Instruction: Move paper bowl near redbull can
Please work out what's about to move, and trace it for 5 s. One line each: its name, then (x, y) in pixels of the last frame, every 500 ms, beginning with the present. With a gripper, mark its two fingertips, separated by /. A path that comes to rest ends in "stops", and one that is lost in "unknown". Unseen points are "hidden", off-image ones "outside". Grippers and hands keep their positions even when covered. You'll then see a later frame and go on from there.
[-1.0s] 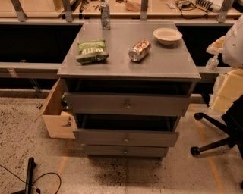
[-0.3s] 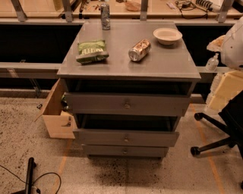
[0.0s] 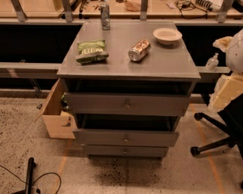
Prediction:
robot gripper: (213, 45)/(210, 109) (212, 32)/(205, 96) (207, 15)/(195, 79) (207, 6)/(190, 66) (208, 0)/(188, 58) (206, 0)/(186, 57) (200, 4)/(183, 53) (192, 10)/(180, 48) (184, 16)/(177, 42) (179, 26)/(177, 37) (177, 29)/(176, 37)

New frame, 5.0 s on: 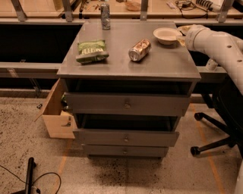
white paper bowl: (168, 36) (168, 36) (168, 36) (168, 36) (167, 34) (160, 31) (151, 29) (141, 28) (131, 27) (123, 28) (118, 31)
robot gripper: (177, 29)/(176, 37) (180, 22)/(176, 48) (179, 20)/(175, 52) (174, 28)/(172, 46) (172, 35)/(172, 40) (166, 33)/(165, 38) (157, 31)/(157, 36) (147, 30)/(147, 34) (137, 28)/(137, 32) (129, 28)/(129, 32) (123, 28)/(123, 32)

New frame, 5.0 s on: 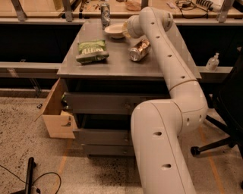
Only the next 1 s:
robot gripper: (123, 28)/(123, 32) (120, 14)/(126, 41) (127, 0)/(136, 42)

